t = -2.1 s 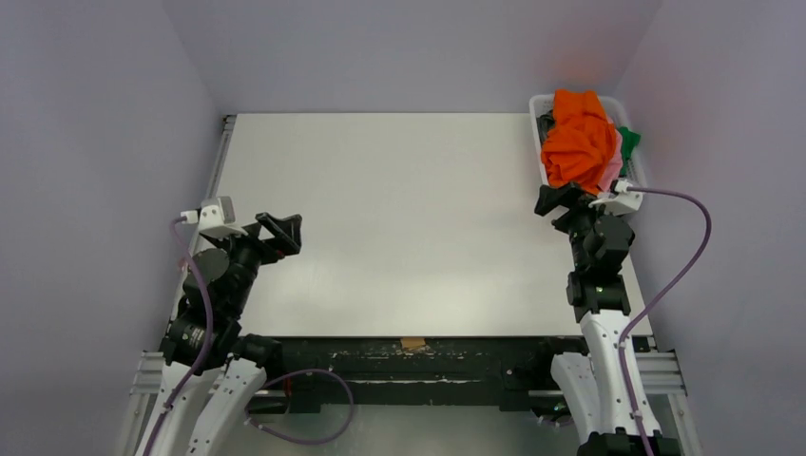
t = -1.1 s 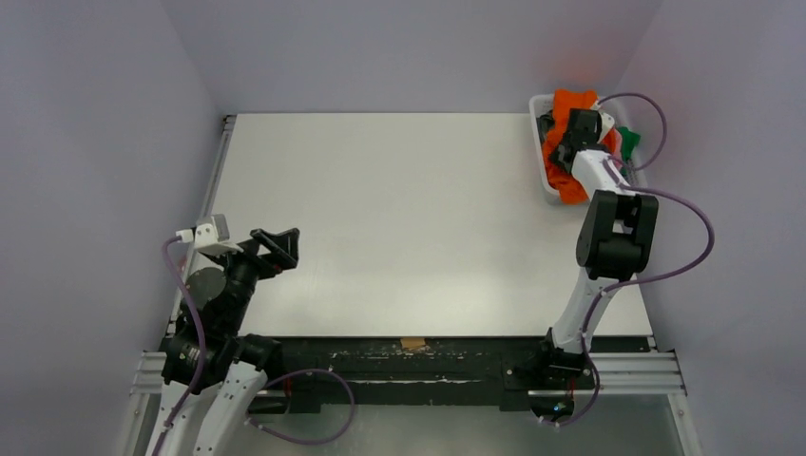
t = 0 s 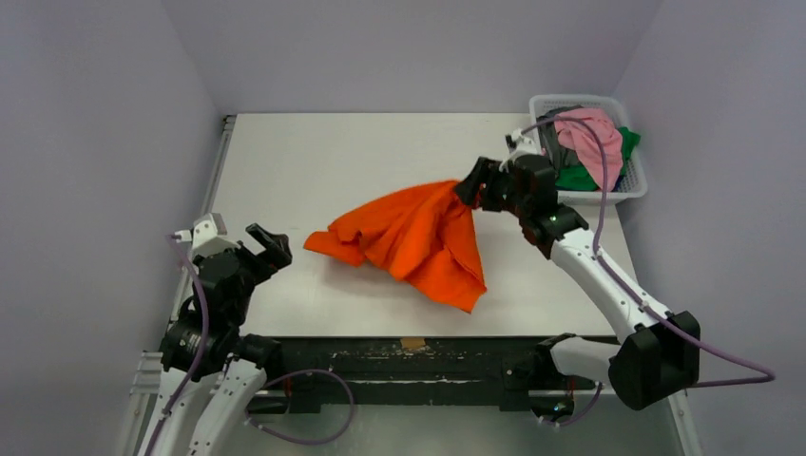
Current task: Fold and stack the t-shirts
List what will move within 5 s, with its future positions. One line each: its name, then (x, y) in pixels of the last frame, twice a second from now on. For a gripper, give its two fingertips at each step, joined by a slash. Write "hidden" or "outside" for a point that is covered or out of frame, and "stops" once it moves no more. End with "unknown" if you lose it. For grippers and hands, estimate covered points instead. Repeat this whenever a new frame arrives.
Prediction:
orange t-shirt: (413, 239) (428, 263) (428, 263) (426, 263) (416, 262) (398, 249) (389, 226) (382, 219) (353, 234) (400, 255) (408, 257)
robot's left gripper: (250, 254)/(284, 236) (291, 274)/(323, 258) (319, 271)/(334, 264) (327, 267)/(327, 267) (317, 268)/(317, 268) (301, 244)/(301, 244) (283, 199)/(283, 199) (236, 197)/(236, 197) (130, 213)/(130, 213) (218, 133)/(218, 133) (307, 143)/(327, 139)
robot's right gripper: (458, 186)/(477, 189) (476, 234)/(501, 241) (468, 259)/(493, 266) (468, 316)/(496, 322) (471, 325)/(473, 325) (469, 264)/(469, 264) (500, 196)/(500, 196) (516, 163)/(516, 163) (596, 165)/(596, 165) (551, 145)/(551, 145) (484, 172)/(502, 176)

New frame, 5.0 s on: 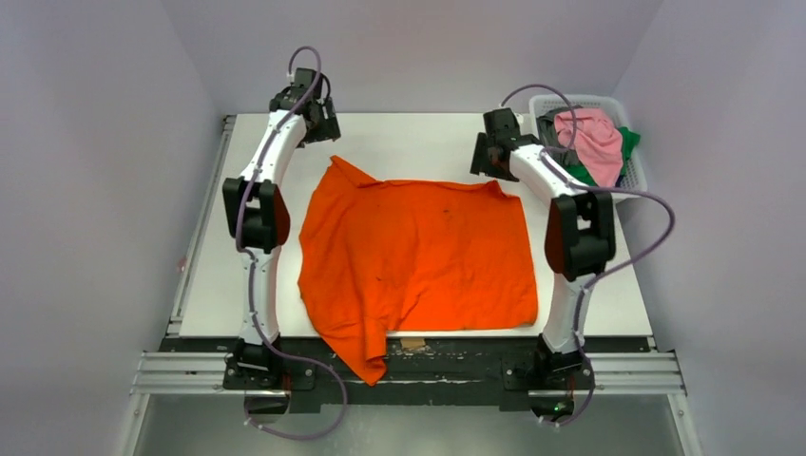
orange t-shirt: (408, 257) (411, 254) (411, 254) (411, 250) (411, 241) (411, 239) (411, 239) (411, 239) (411, 239) (411, 239) (421, 236)
robot's left gripper: (306, 144)/(331, 138) (317, 149)/(351, 140) (357, 190)/(376, 180) (365, 187)/(379, 177) (383, 144)/(393, 133) (387, 140)/(401, 130) (347, 237)/(357, 233) (335, 271)/(343, 267) (335, 259)/(342, 257) (329, 253)/(335, 251) (322, 243)/(329, 242)
robot's right gripper: (481, 169)/(503, 174) (479, 163)/(508, 172) (468, 216)/(493, 223) (465, 215)/(490, 222) (466, 217)/(490, 224) (467, 218)/(491, 225) (466, 236)/(490, 243) (464, 246)/(487, 254) (471, 248)/(496, 257) (478, 243)/(503, 254) (492, 233)/(517, 248)

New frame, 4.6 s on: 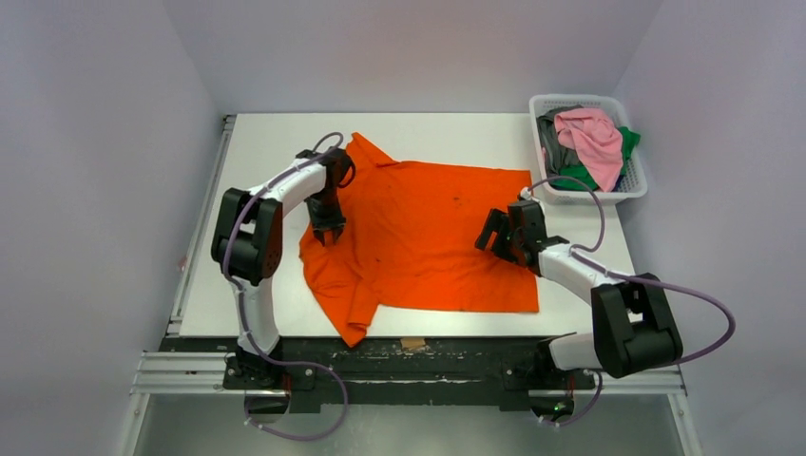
orange t-shirt: (411, 238) (426, 236) (426, 236) (429, 234) (430, 223) (426, 208) (426, 208) (426, 208) (425, 209) stops
robot's left gripper: (326, 245)/(332, 244) (324, 238)/(330, 237) (328, 229)/(341, 227) (353, 263)/(386, 256) (362, 230)/(392, 219) (342, 214)/(374, 204) (314, 293)/(340, 285) (329, 294)/(343, 289) (342, 291)/(342, 291) (330, 297)/(330, 297) (328, 296)/(328, 296)
robot's right gripper: (477, 242)/(503, 253) (503, 227)/(526, 243) (506, 218)/(532, 233) (480, 254)/(509, 264) (456, 234)/(483, 243) (458, 214)/(486, 224) (502, 240)/(531, 259) (502, 250)/(532, 267) (503, 258)/(530, 273) (497, 274)/(514, 283) (498, 277)/(509, 282)

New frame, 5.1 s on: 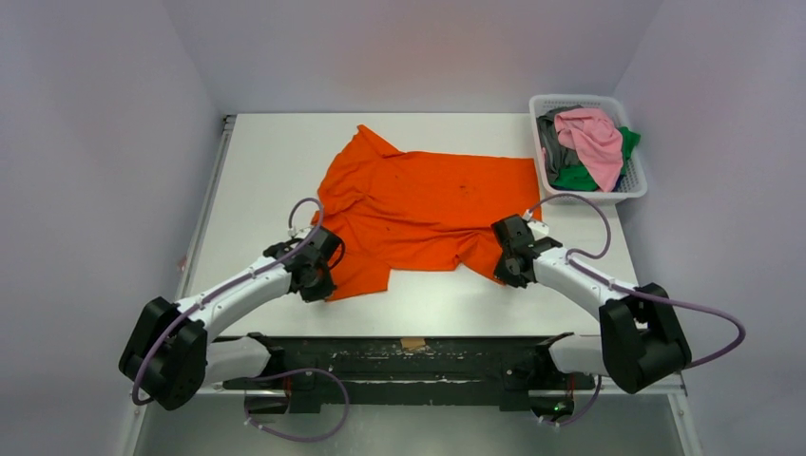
orange t-shirt: (421, 213) (417, 227) (417, 238) (416, 225) (416, 217) (420, 212) (421, 212) (421, 212) (414, 219) (417, 251) (413, 261)
robot's left gripper: (326, 296)/(326, 296) (306, 310)/(306, 310) (317, 314)/(317, 314) (345, 241)/(345, 241) (347, 196)/(347, 196) (347, 185)/(347, 185) (325, 180)/(355, 167) (338, 226)/(367, 211) (335, 251)/(362, 235) (332, 295)/(361, 280) (311, 310)/(342, 294)
robot's right gripper: (502, 279)/(502, 279) (516, 302)/(516, 302) (518, 312)/(518, 312) (508, 276)/(508, 276) (518, 254)/(518, 254) (527, 247)/(528, 247) (528, 217)/(553, 236) (477, 242)/(505, 254) (479, 246)/(507, 258) (492, 273)/(520, 289) (476, 263)/(505, 269)

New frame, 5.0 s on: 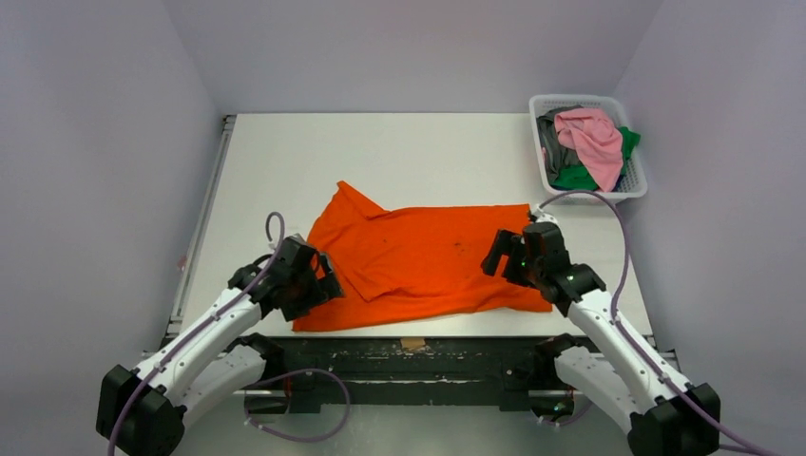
robot's left gripper: (311, 311)/(342, 295) (326, 309)/(332, 306) (325, 311)/(328, 309) (327, 310)/(329, 309) (328, 309)/(329, 308) (327, 309)/(329, 308) (326, 310)/(328, 309) (306, 310)/(336, 291) (326, 187)/(354, 170) (334, 181)/(355, 171) (342, 187)/(353, 182)
robot's right gripper: (482, 264)/(511, 272) (355, 294)/(368, 277) (348, 287)/(360, 268) (360, 301)/(370, 283) (364, 295)/(374, 276) (382, 264)/(393, 252) (394, 257)/(408, 248) (463, 231)/(498, 238) (489, 221)/(523, 235) (492, 214)/(524, 228) (492, 213)/(524, 226)

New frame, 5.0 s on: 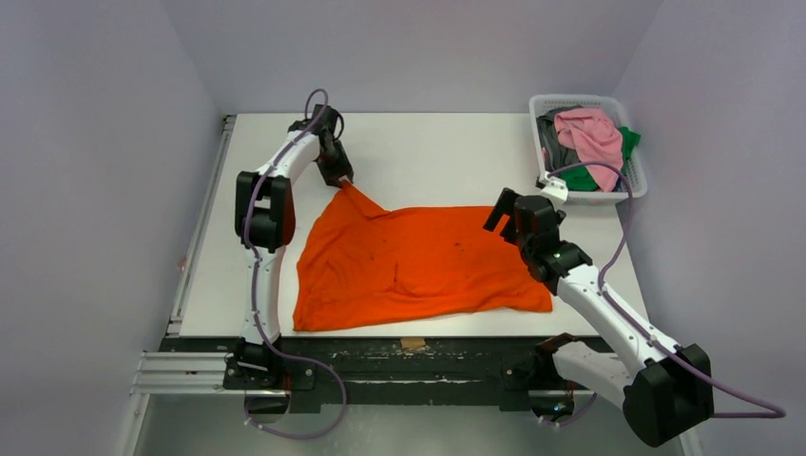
orange t-shirt: (413, 262) (413, 262) (413, 262) (416, 264) (417, 267) (421, 271) (423, 276) (425, 282) (424, 285) (421, 283) (427, 272)
robot's left gripper: (344, 186)/(351, 183) (348, 185)/(348, 185) (336, 188)/(336, 188) (334, 207)/(334, 207) (328, 216)/(328, 216) (324, 226)/(324, 226) (316, 262)/(316, 262) (317, 297)/(317, 297) (305, 320)/(335, 307) (339, 296)/(372, 283) (366, 265)/(393, 244)
robot's right gripper: (492, 213)/(524, 226) (494, 212)/(526, 226) (505, 188)/(531, 200) (510, 194)/(530, 201) (521, 207)/(526, 209) (527, 209)/(527, 209) (531, 213)/(531, 213) (531, 219)/(531, 219) (534, 240)/(563, 256) (481, 235)/(509, 246) (456, 254)/(483, 262)

